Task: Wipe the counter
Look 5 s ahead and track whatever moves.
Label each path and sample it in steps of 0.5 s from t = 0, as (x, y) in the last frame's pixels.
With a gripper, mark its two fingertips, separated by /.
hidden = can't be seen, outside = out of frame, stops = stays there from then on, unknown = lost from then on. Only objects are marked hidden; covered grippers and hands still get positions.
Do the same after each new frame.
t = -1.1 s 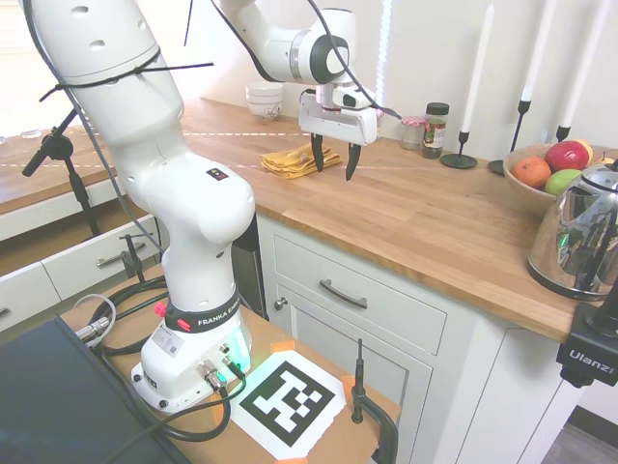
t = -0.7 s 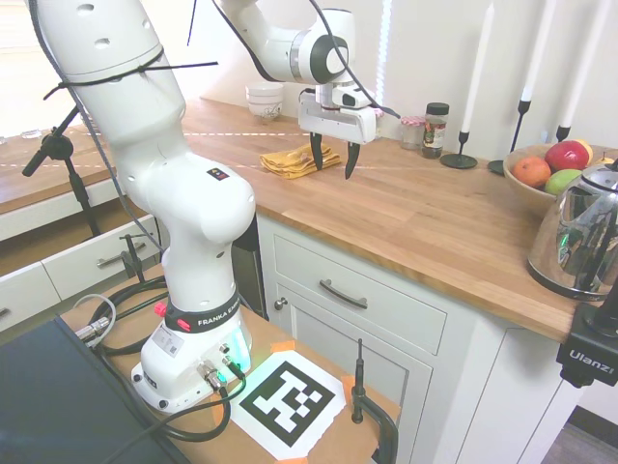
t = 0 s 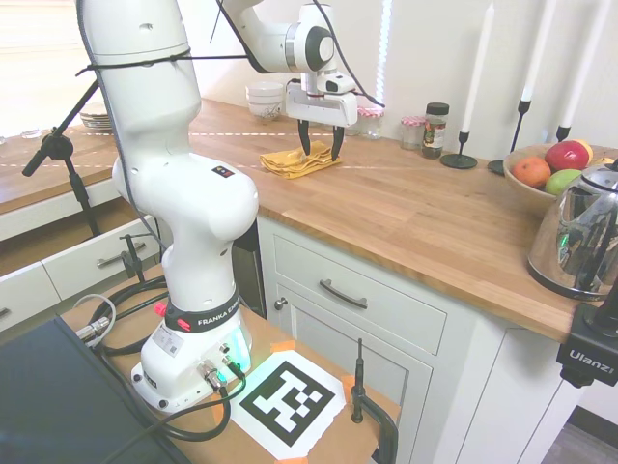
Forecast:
yellow cloth: (300, 160) (300, 160) (300, 160) (302, 160) (306, 160) (307, 160) (308, 160) (328, 165) (356, 172) (383, 179) (422, 193)
robot gripper: (308, 155)/(334, 160) (290, 150)/(315, 153) (281, 151)/(304, 152) (280, 156)/(301, 156) (286, 159)/(301, 159) (290, 158)/(299, 159) (293, 158)/(299, 159) (315, 161)/(319, 162) (345, 166)/(349, 167) (375, 172)/(378, 173) (413, 185)/(417, 187)

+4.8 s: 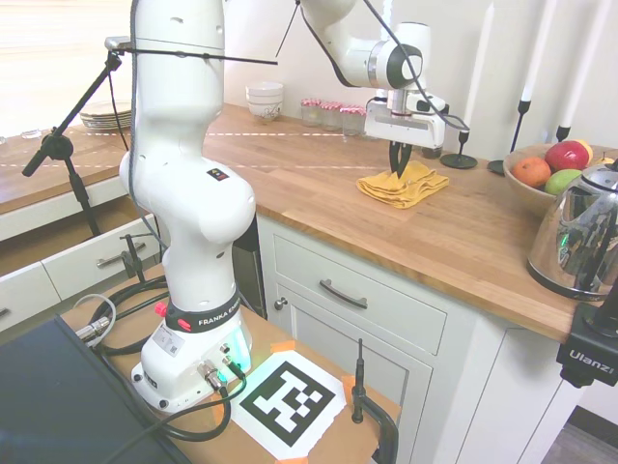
yellow cloth: (403, 186) (440, 200) (461, 210) (453, 204) (413, 188) (377, 178) (343, 169) (317, 162) (296, 157) stops
robot gripper: (395, 177)/(399, 178) (432, 193)/(436, 195) (453, 204)/(457, 206) (442, 199)/(445, 201) (403, 186)/(406, 187) (367, 176)/(370, 177) (333, 168)/(336, 169) (307, 161)/(310, 161) (285, 156)/(289, 156) stops

